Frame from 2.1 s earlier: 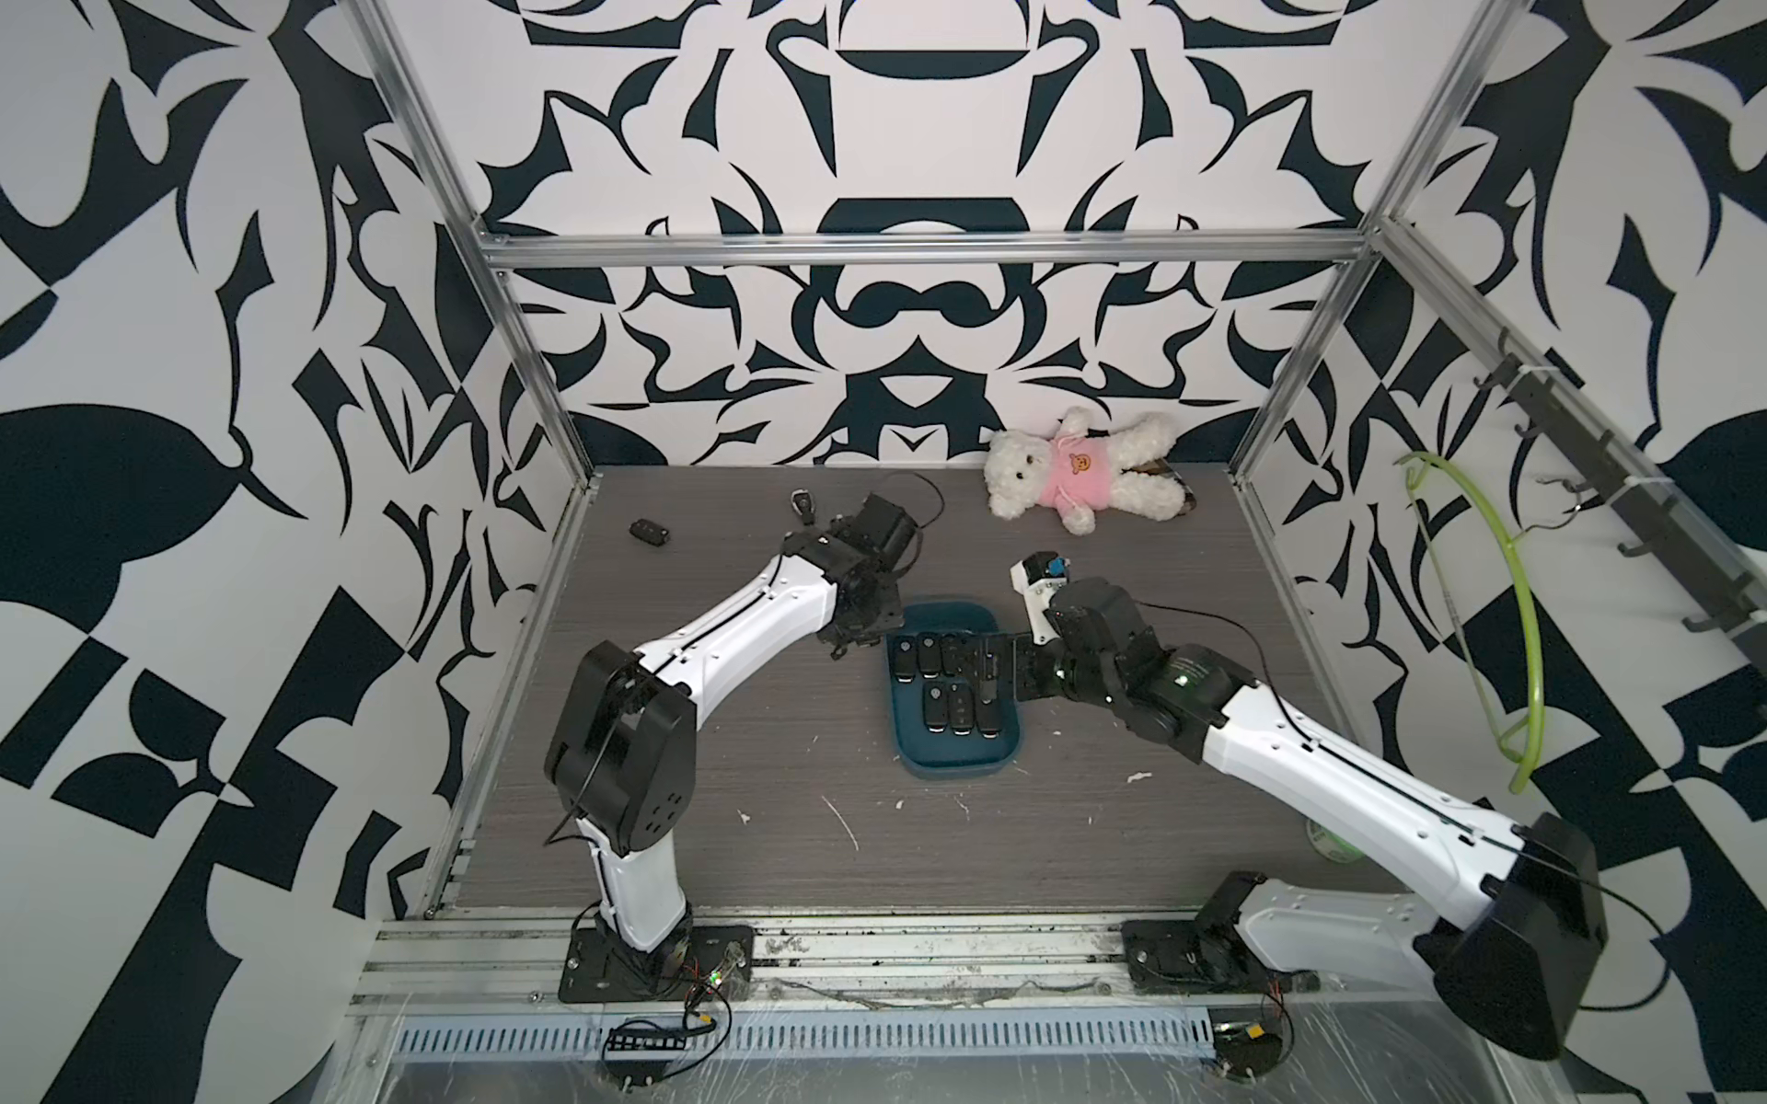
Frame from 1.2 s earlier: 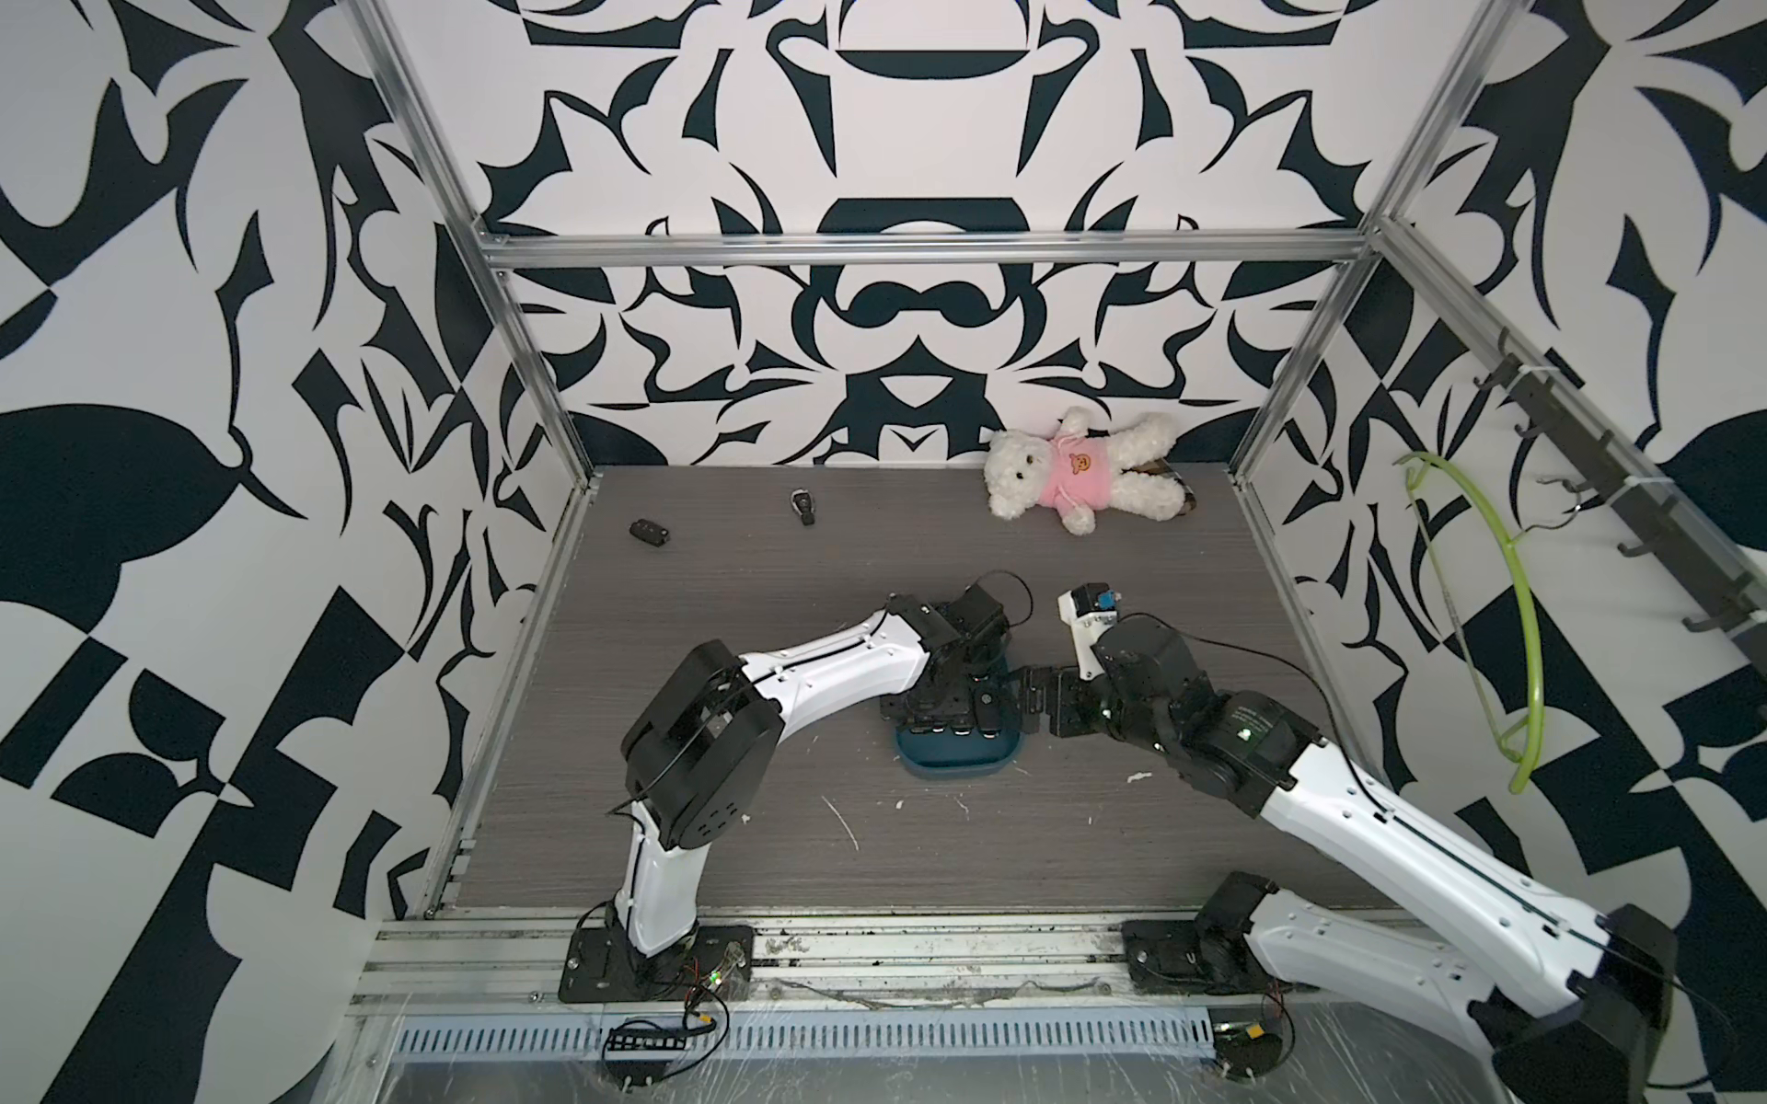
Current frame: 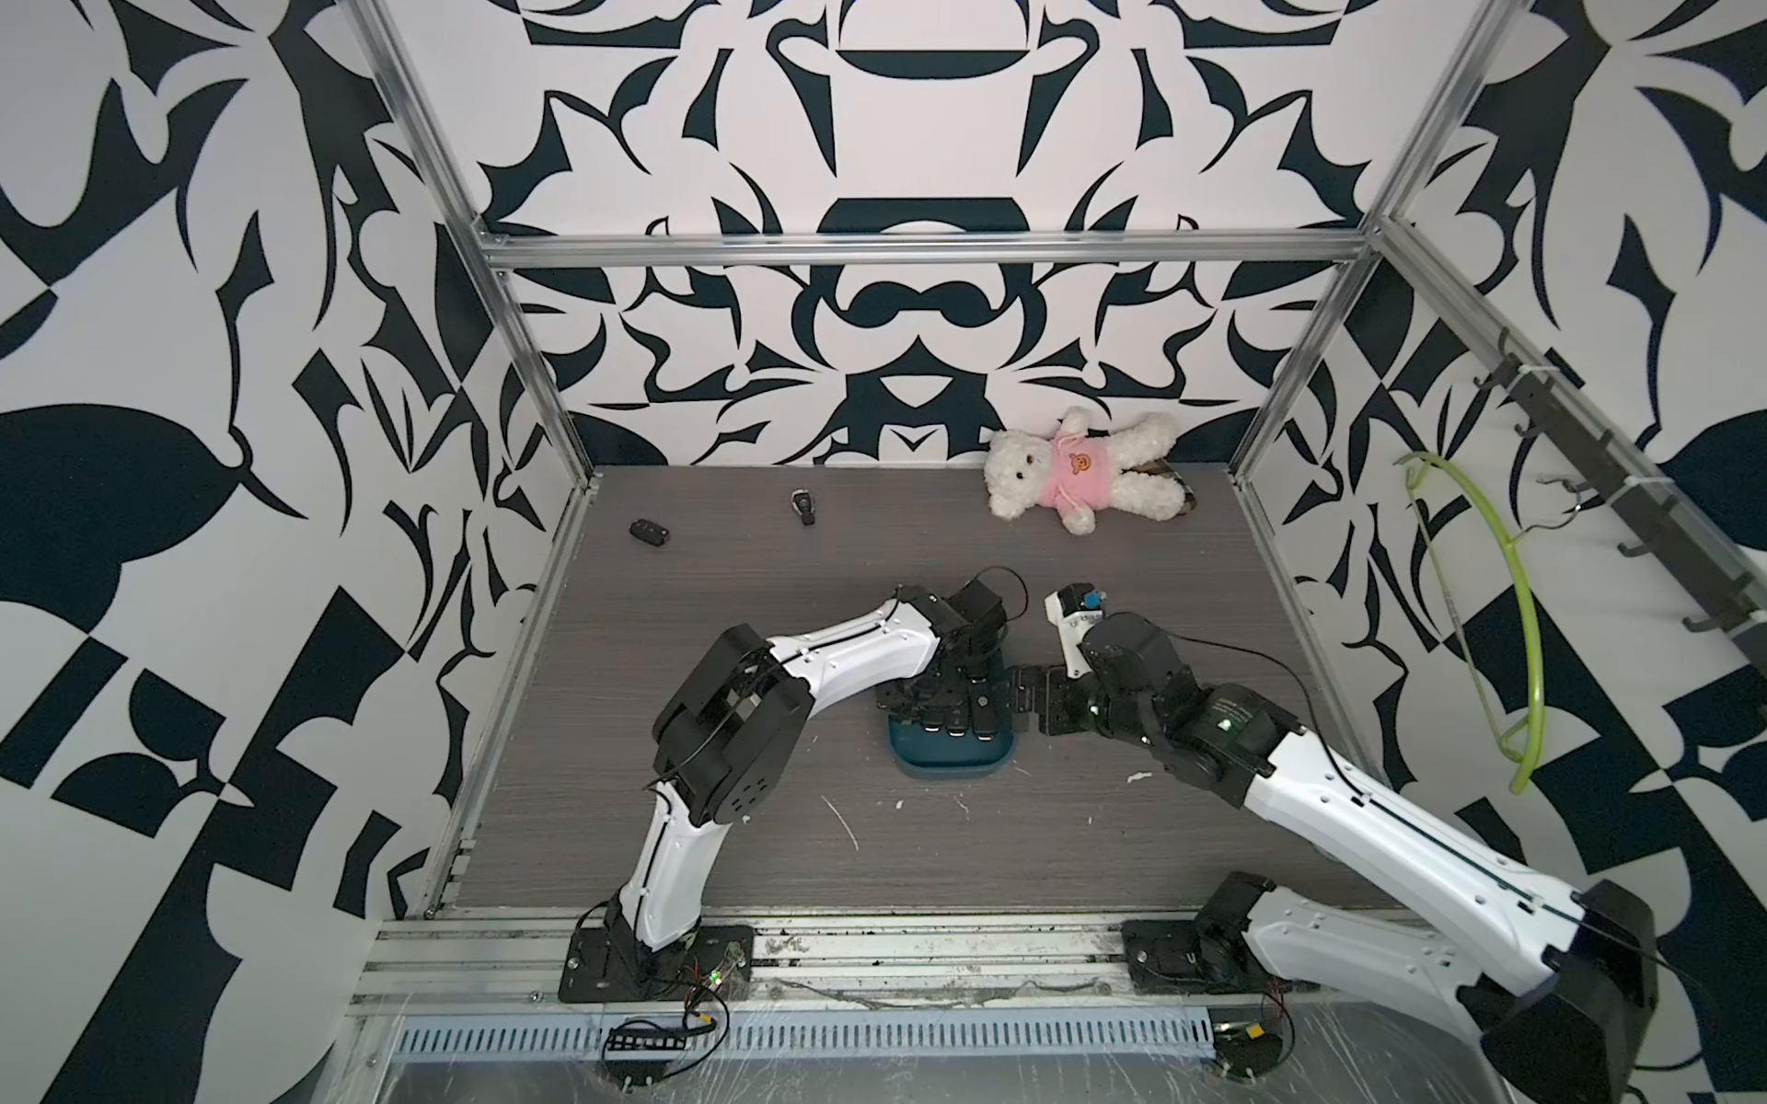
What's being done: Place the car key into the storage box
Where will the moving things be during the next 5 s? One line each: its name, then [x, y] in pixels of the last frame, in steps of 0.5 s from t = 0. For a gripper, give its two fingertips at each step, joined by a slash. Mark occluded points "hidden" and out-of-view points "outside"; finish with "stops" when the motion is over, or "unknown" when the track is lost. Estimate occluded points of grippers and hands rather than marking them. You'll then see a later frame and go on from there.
teal storage box: [950, 690] [947, 690] [947, 690] [947, 690] [947, 690] [946, 691] [937, 700] [929, 735] stops
black car key: [908, 707] [906, 707] [906, 707] [906, 707] [906, 707] [904, 708] [896, 719] [885, 756] stops
robot's left gripper: [895, 701]/[920, 700] [892, 700]/[925, 699] [887, 677]/[932, 675] [827, 608]/[895, 588] [804, 599]/[869, 575] [799, 609]/[863, 584] [793, 622]/[858, 595] [784, 635]/[850, 608] [782, 641]/[848, 613] [781, 615]/[848, 590] [760, 548]/[814, 526]
robot's right gripper: [985, 682]/[1046, 677] [975, 686]/[1033, 679] [970, 690]/[1026, 682] [950, 664]/[1006, 652] [959, 632]/[1002, 633] [982, 654]/[1002, 655] [980, 676]/[985, 676] [972, 711]/[977, 710] [976, 728]/[982, 729] [957, 706]/[996, 706] [924, 643]/[992, 638]

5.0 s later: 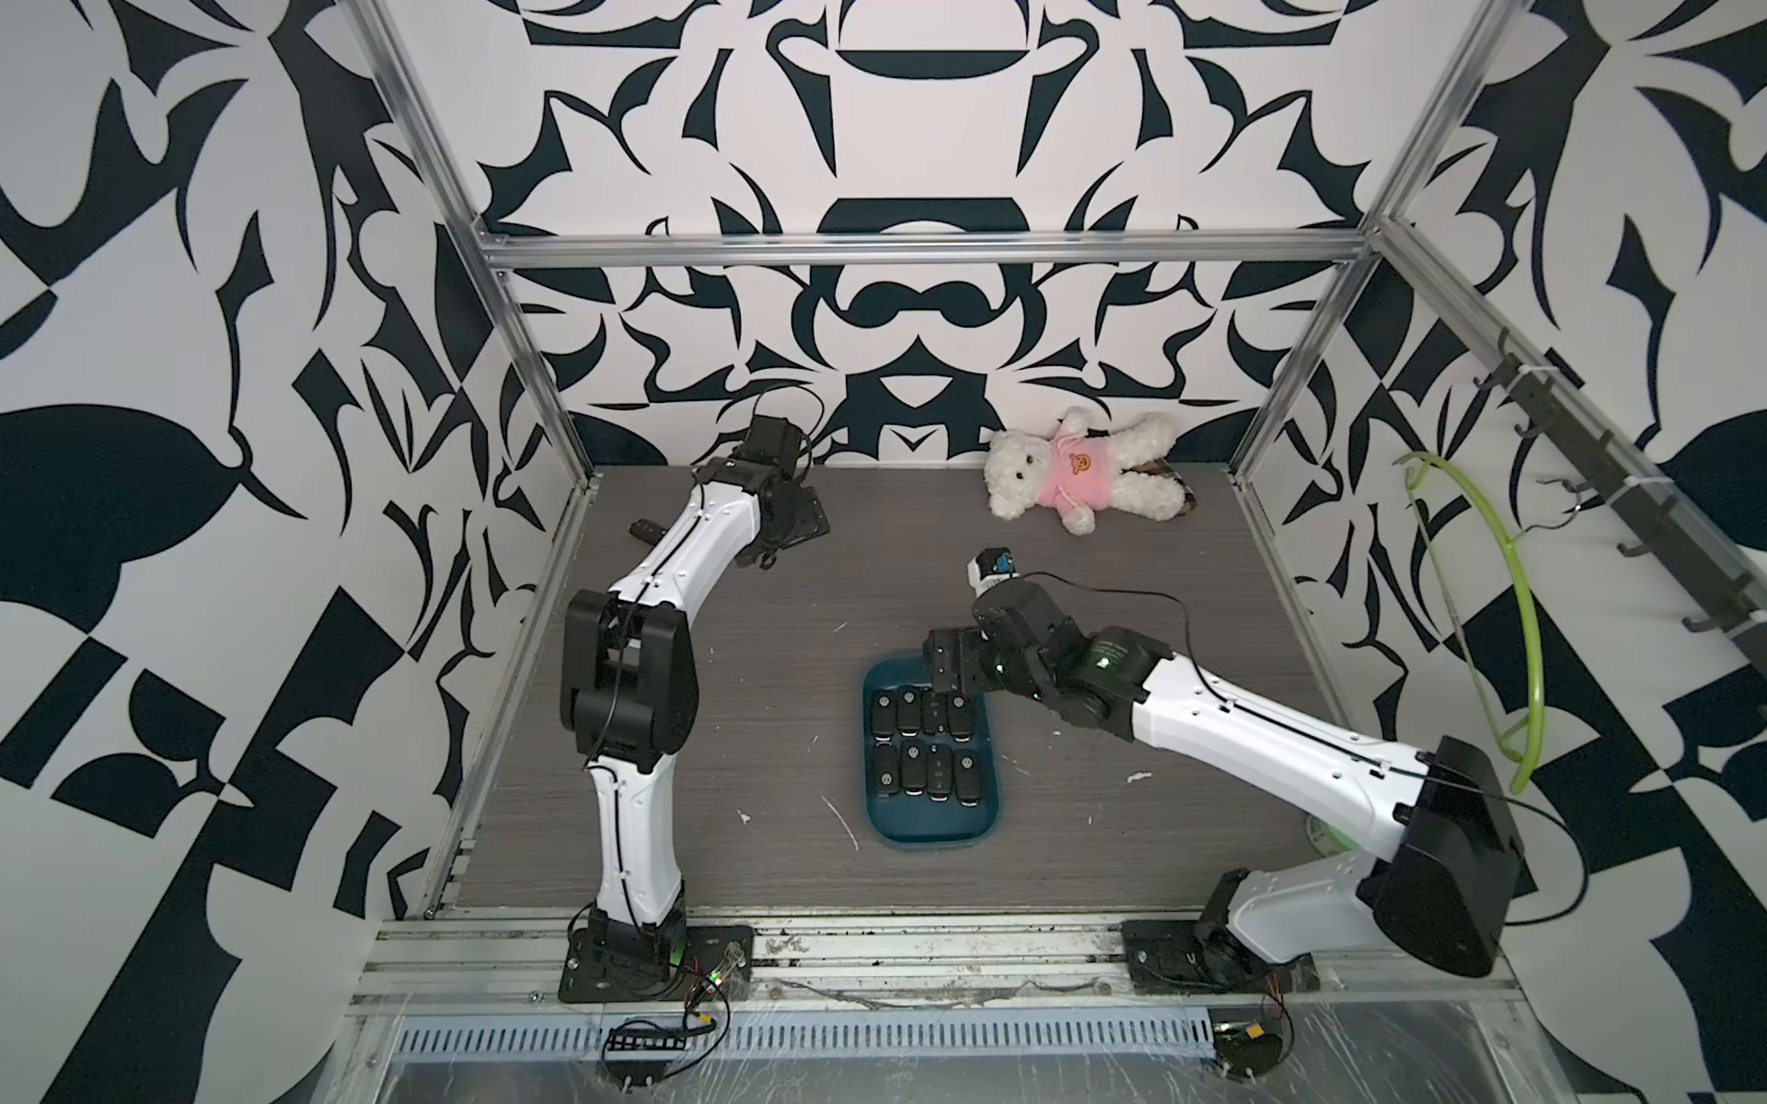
black and silver car key: hidden hidden [803, 508] [806, 508] [834, 517] [924, 553] [965, 566] [966, 563] hidden hidden hidden
robot's left gripper: [760, 548]/[814, 526] [775, 514]/[821, 501] [769, 506]/[812, 489] [784, 497]/[815, 468] [822, 503]/[847, 474] [914, 549]/[945, 524] [918, 583]/[956, 554] [833, 564]/[877, 526] [799, 567]/[847, 529] [791, 574]/[840, 535] [789, 581]/[838, 542]
robot's right gripper: [924, 643]/[992, 638] [926, 599]/[989, 600] [923, 596]/[983, 598] [925, 599]/[986, 602] [930, 597]/[991, 601] [939, 598]/[1001, 603] [995, 585]/[1051, 595] [961, 566]/[1003, 575] [941, 564]/[981, 573] [937, 553]/[969, 558] [940, 553]/[963, 555]

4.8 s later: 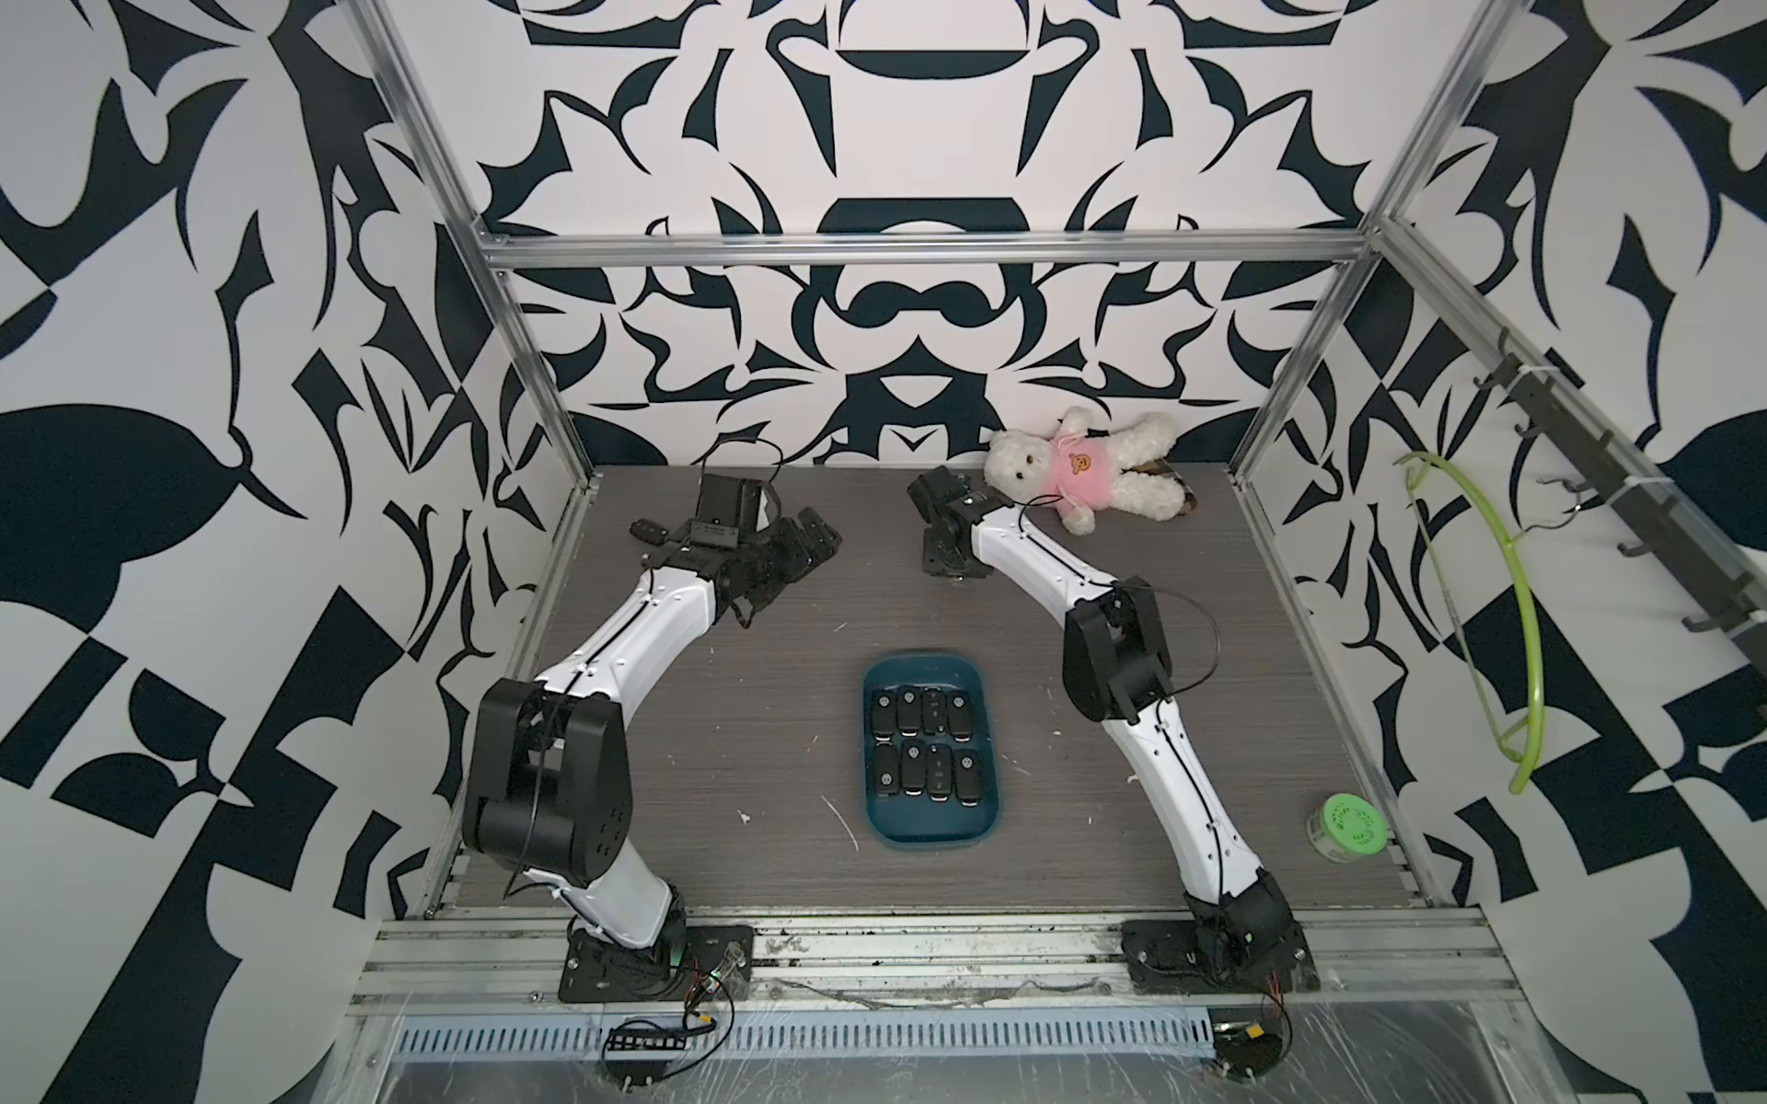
robot's right gripper: [939, 554]/[963, 555] [943, 563]/[964, 565] [949, 555]/[972, 557] [935, 621]/[960, 620] [942, 710]/[968, 707] [950, 784]/[977, 778] [944, 799]/[971, 793] [941, 819]/[964, 804] [942, 821]/[963, 804] [935, 828]/[959, 806] [938, 810]/[965, 788]

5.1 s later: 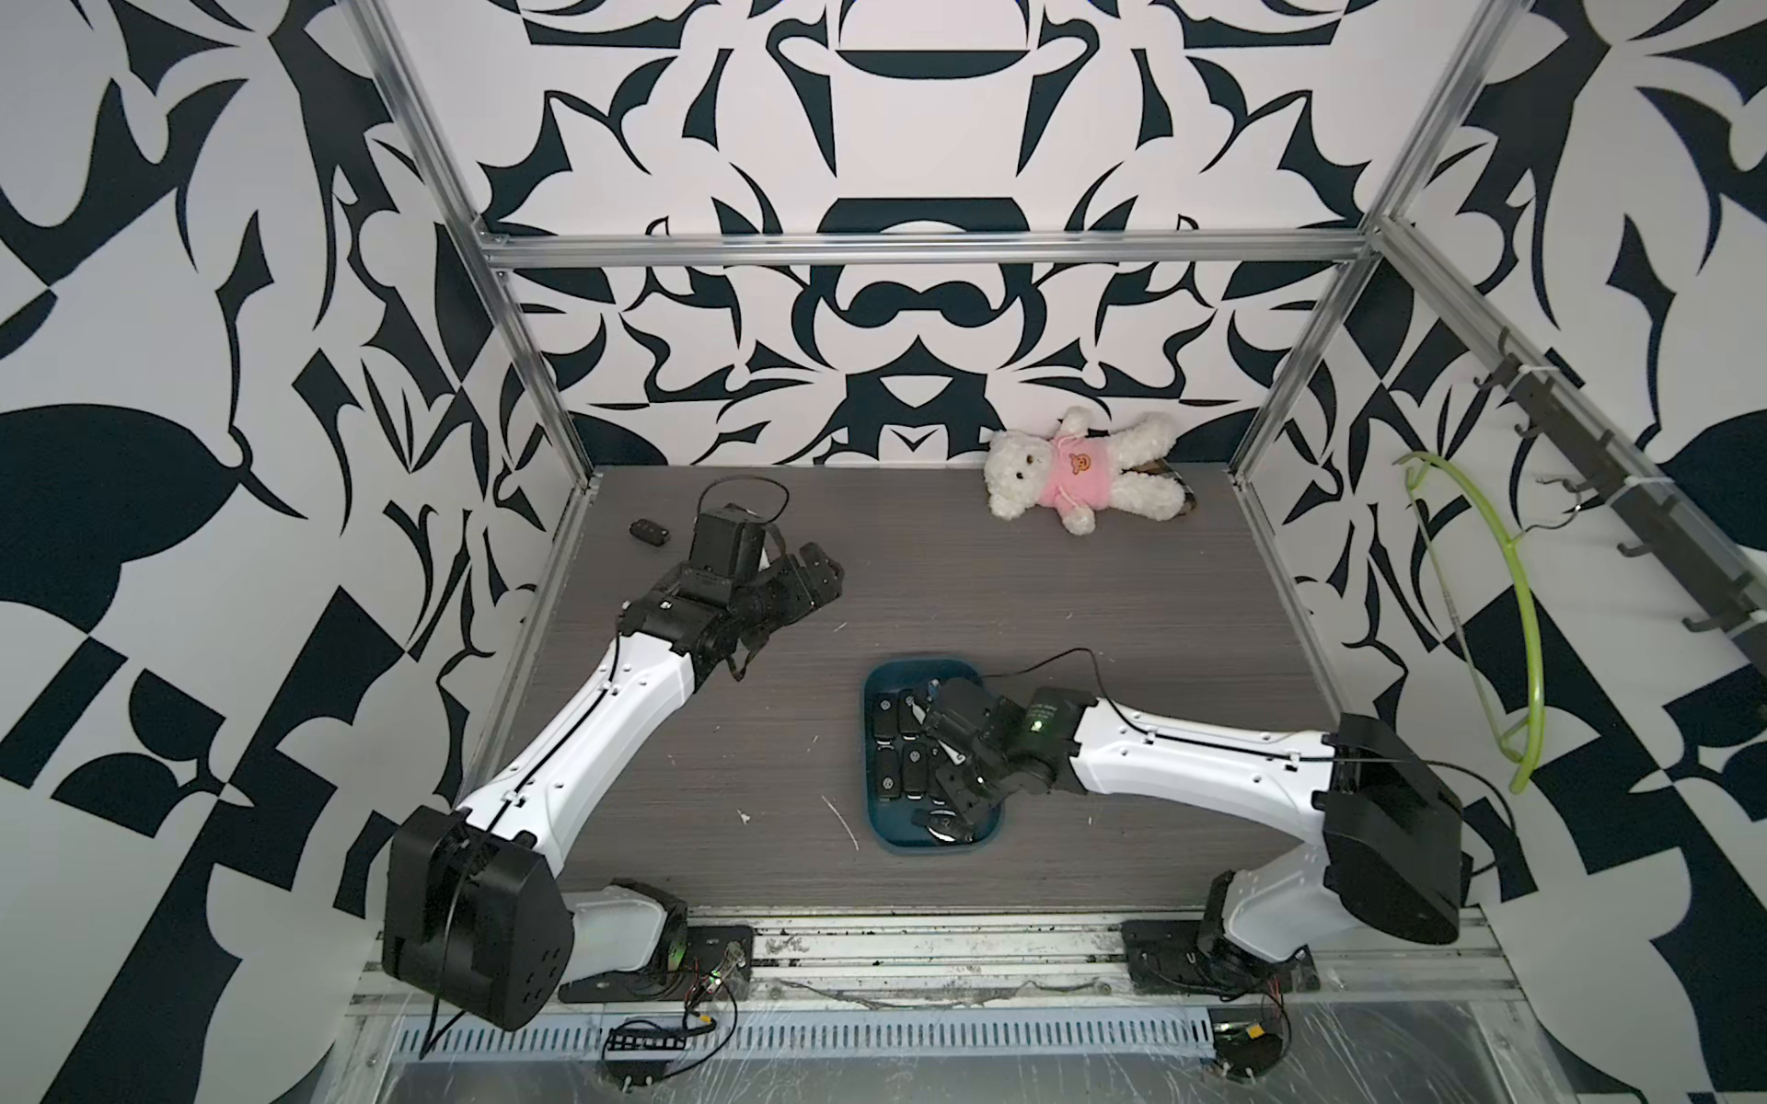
robot's left gripper: [786, 608]/[843, 572] [749, 593]/[814, 563] [664, 581]/[724, 546] [616, 561]/[670, 524] [607, 553]/[655, 520] [624, 546]/[662, 517] [627, 550]/[655, 533] [639, 548]/[659, 538] [663, 566]/[684, 555] [691, 572]/[714, 560] [771, 600]/[797, 593]
robot's right gripper: [936, 798]/[964, 777] [911, 708]/[968, 685] [889, 640]/[951, 625] [872, 626]/[935, 616] [876, 624]/[939, 616] [887, 617]/[952, 611] [887, 616]/[953, 610] [890, 624]/[955, 618] [891, 636]/[955, 630] [902, 644]/[965, 640] [920, 647]/[982, 641]

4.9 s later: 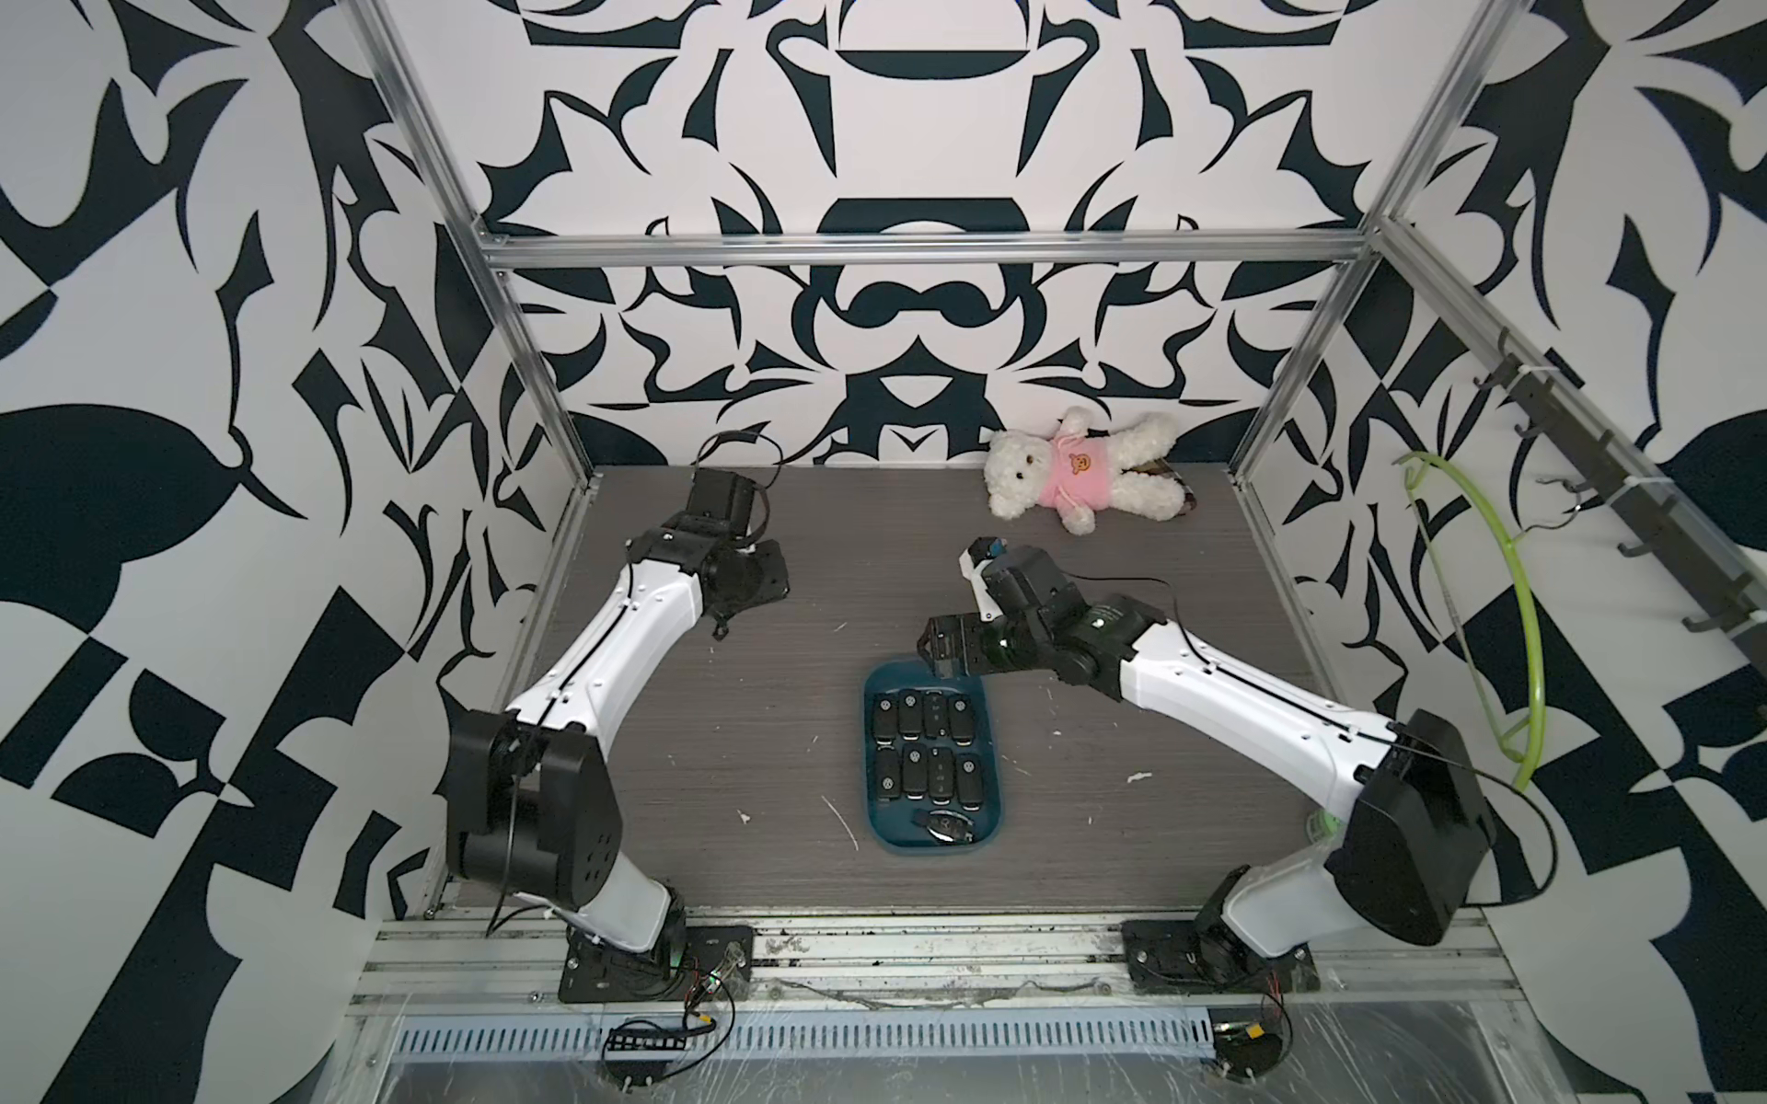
robot's left gripper: [756, 589]/[781, 581] [827, 671]/[854, 672] [893, 761]/[919, 775] [902, 806]/[925, 826] [898, 815]/[921, 838] [895, 804]/[924, 836] [893, 785]/[905, 795] [899, 800]/[905, 805] [905, 777]/[913, 783] [846, 675]/[905, 690] [684, 617]/[762, 606]
robot's right gripper: [916, 643]/[978, 638] [946, 666]/[1007, 659] [971, 700]/[1031, 692] [993, 721]/[1053, 715] [990, 722]/[1050, 719] [983, 724]/[1043, 721] [972, 727]/[1033, 724] [971, 725]/[1032, 722] [973, 721]/[1034, 718] [977, 684]/[1043, 680] [1040, 621]/[1113, 623]

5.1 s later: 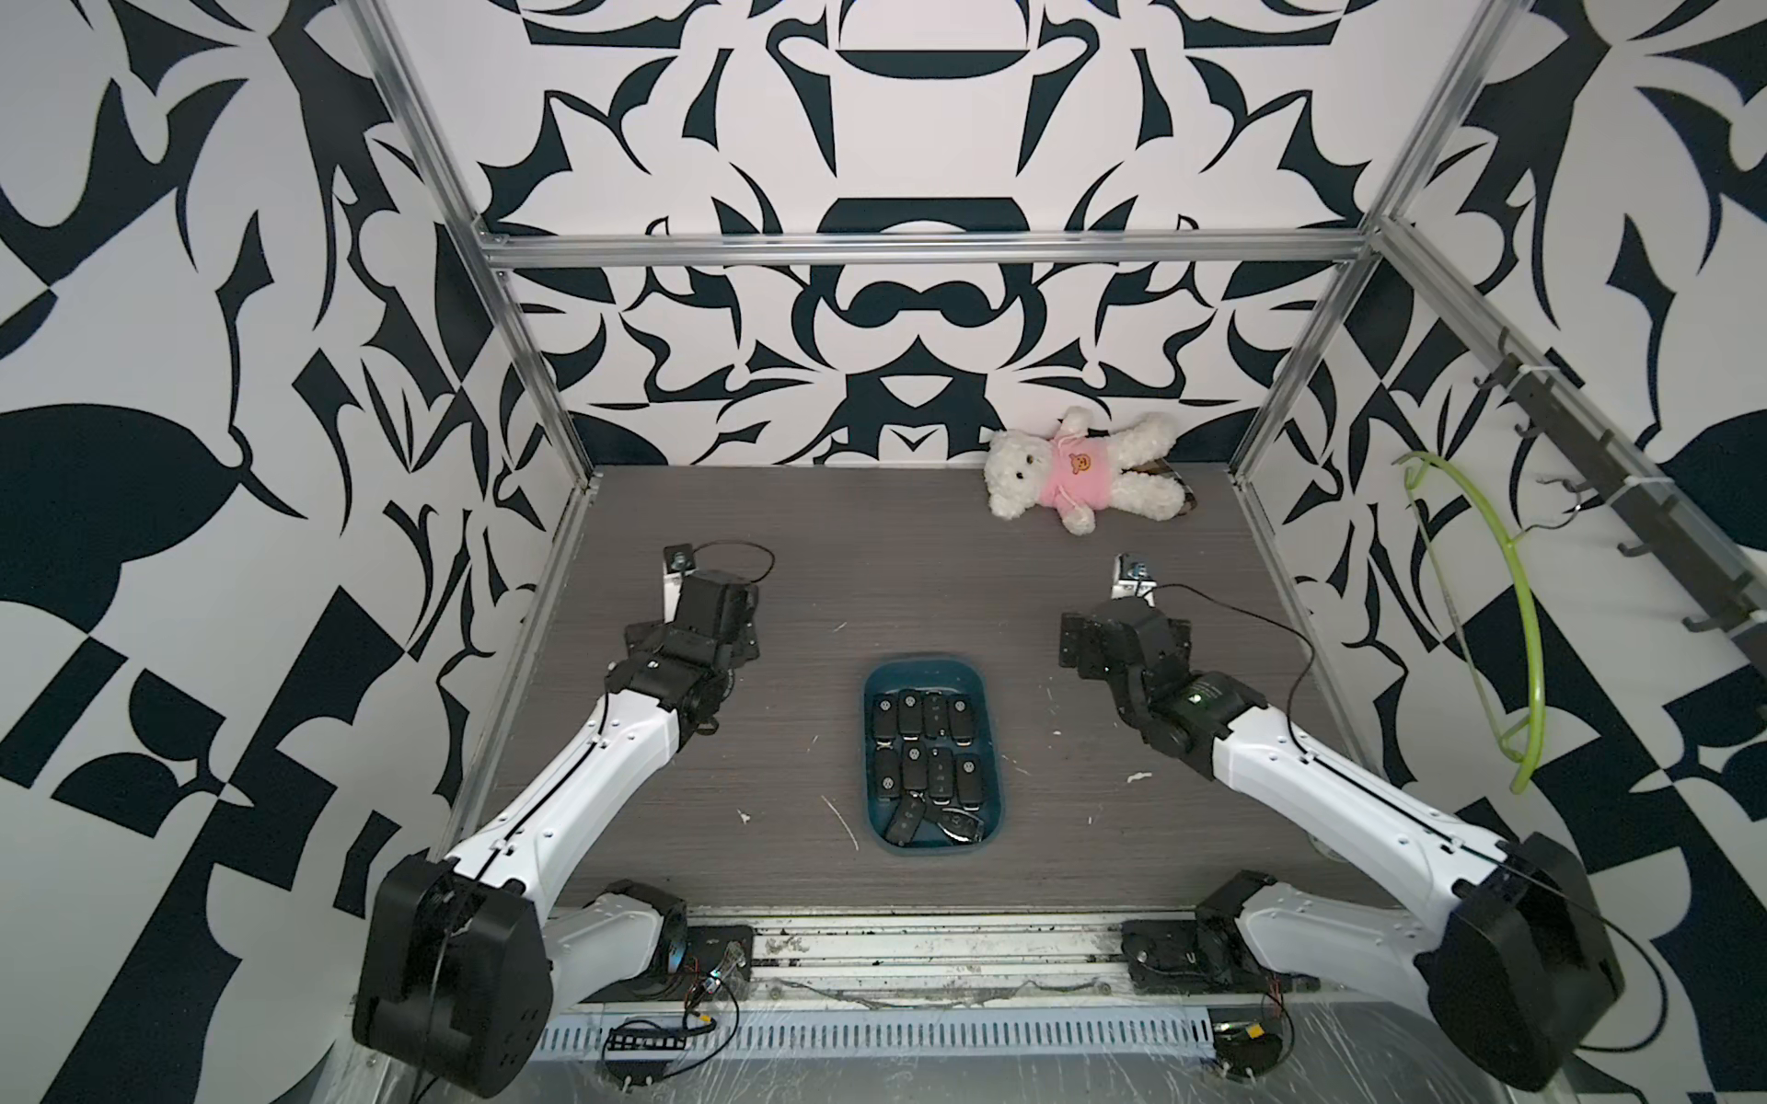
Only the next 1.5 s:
robot's left gripper: [651, 633]/[727, 617] [591, 660]/[659, 631] [634, 639]/[702, 621] [645, 631]/[713, 617]
robot's right gripper: [1071, 614]/[1147, 621] [1151, 627]/[1225, 644] [1147, 633]/[1219, 648] [1132, 630]/[1201, 639]

